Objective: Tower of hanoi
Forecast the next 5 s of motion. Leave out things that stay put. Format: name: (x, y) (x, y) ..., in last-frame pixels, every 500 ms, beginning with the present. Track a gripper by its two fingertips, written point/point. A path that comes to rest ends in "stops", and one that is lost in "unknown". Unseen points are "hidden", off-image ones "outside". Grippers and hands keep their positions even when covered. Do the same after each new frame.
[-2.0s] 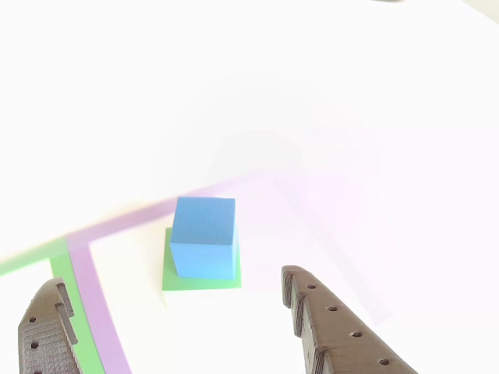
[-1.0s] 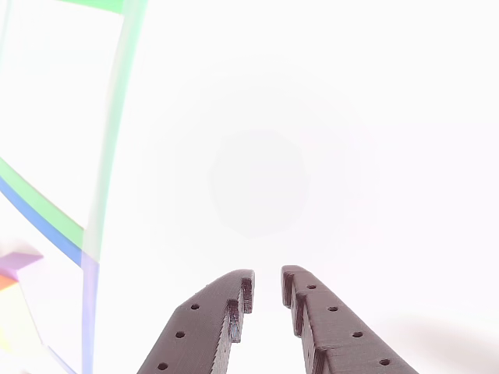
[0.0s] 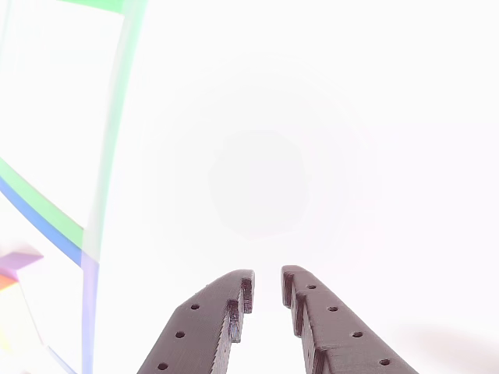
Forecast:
small blue cube: hidden hidden hidden hidden hidden (334, 156) (219, 155) (138, 177) (114, 210) (132, 251) (153, 275)
green cube: hidden hidden hidden hidden hidden (331, 167) (218, 167) (141, 194) (117, 229) (134, 273) (155, 300)
black robot gripper: (251, 271)/(285, 267) (251, 271)/(285, 267) (251, 271)/(285, 267) (251, 271)/(285, 267) (251, 271)/(285, 267) (250, 272)/(286, 268) (208, 274)/(286, 268) (105, 276)/(286, 267) (62, 278)/(285, 267) stops

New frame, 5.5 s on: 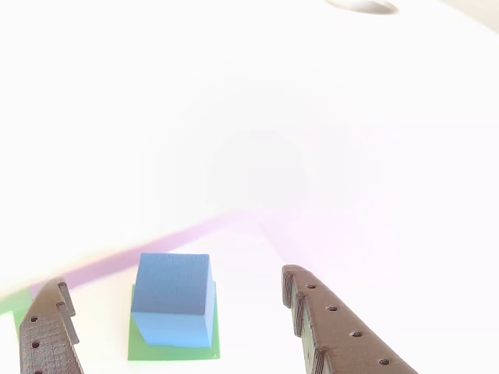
small blue cube: (173, 299) (197, 277) (225, 277) (243, 287) stops
green cube: (175, 326) (196, 310) (218, 311) (223, 321) (239, 329) (290, 278) (349, 212) (417, 179) (497, 218) (497, 236) (497, 236)
black robot gripper: (60, 278)/(285, 266) (70, 276)/(285, 267) (128, 269)/(286, 267) (198, 267)/(288, 267) (198, 267)/(288, 267) (198, 267)/(288, 267) (198, 267)/(288, 267) (198, 267)/(288, 267) (198, 267)/(288, 267) (198, 267)/(288, 267) (175, 268)/(287, 266)

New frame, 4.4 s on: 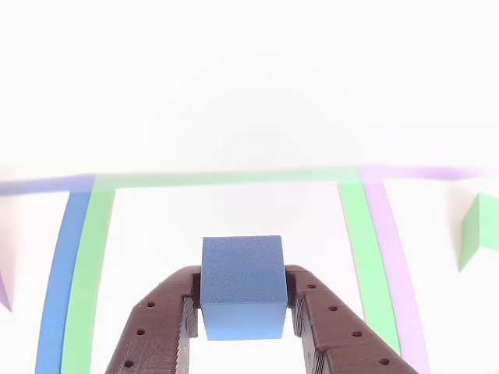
small blue cube: (243, 287) (243, 286) (241, 273) (190, 313) (142, 240) (104, 159) hidden hidden hidden hidden hidden
green cube: (497, 235) (497, 238) (497, 228) (407, 256) (310, 174) (222, 101) (175, 174) (173, 225) (183, 276) (193, 276) (211, 275)
black robot gripper: (198, 267)/(288, 267) (197, 266)/(288, 266) (84, 273)/(285, 266) (182, 269)/(285, 267) (207, 268)/(286, 268) (195, 270)/(286, 268) (104, 277)/(286, 268) (49, 280)/(285, 267) (49, 280)/(285, 267) (88, 273)/(285, 267) (127, 270)/(287, 267)

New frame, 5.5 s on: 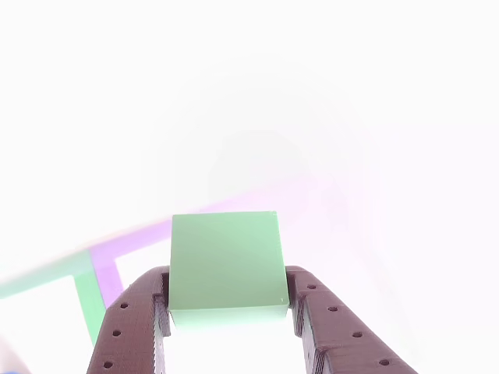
small blue cube: (6, 372) (142, 277) (264, 209) (328, 260) (393, 311) (483, 372) (497, 372) hidden hidden hidden (497, 372)
black robot gripper: (167, 267)/(288, 267) (167, 267)/(288, 267) (167, 267)/(288, 267) (167, 267)/(288, 267) (167, 267)/(288, 267) (167, 267)/(288, 267) (167, 267)/(288, 267) (167, 266)/(288, 266) (167, 266)/(288, 266) (146, 268)/(288, 266) (121, 270)/(288, 266)

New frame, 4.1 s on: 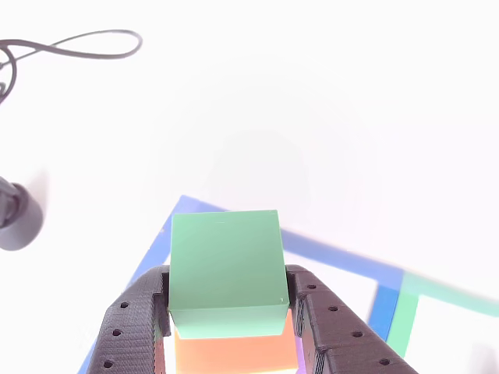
small blue cube: hidden hidden (497, 372) (434, 364) (367, 305) (298, 214) (237, 219) (197, 254) (179, 277) (185, 283) (227, 291)
green cube: (228, 273) (228, 271) (227, 269) (208, 283) (162, 252) (99, 189) (50, 196) hidden hidden hidden hidden
black robot gripper: (167, 266)/(288, 266) (141, 268)/(288, 266) (115, 270)/(288, 266) (103, 272)/(286, 267) (120, 271)/(285, 267) (156, 268)/(285, 267) (105, 273)/(285, 267) (58, 278)/(285, 267) (56, 279)/(285, 267) (88, 276)/(286, 266) (167, 269)/(287, 266)

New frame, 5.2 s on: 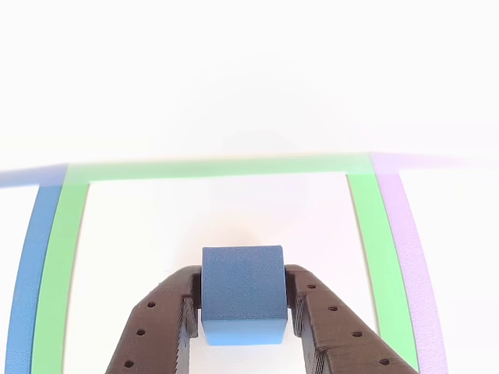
small blue cube: (244, 295) (244, 295) (244, 295) (244, 295) (244, 295) (244, 295) (244, 295) (244, 295) (244, 295) (243, 288) (242, 277)
green cube: hidden hidden hidden (154, 181) (208, 217) (222, 299) (237, 344) (246, 343) (247, 335) (247, 325) (246, 318)
black robot gripper: (199, 266)/(287, 266) (199, 267)/(287, 267) (199, 267)/(287, 267) (199, 267)/(287, 267) (199, 267)/(287, 266) (199, 267)/(287, 266) (199, 267)/(287, 266) (199, 267)/(287, 266) (199, 267)/(287, 266) (169, 268)/(288, 266) (129, 269)/(288, 266)

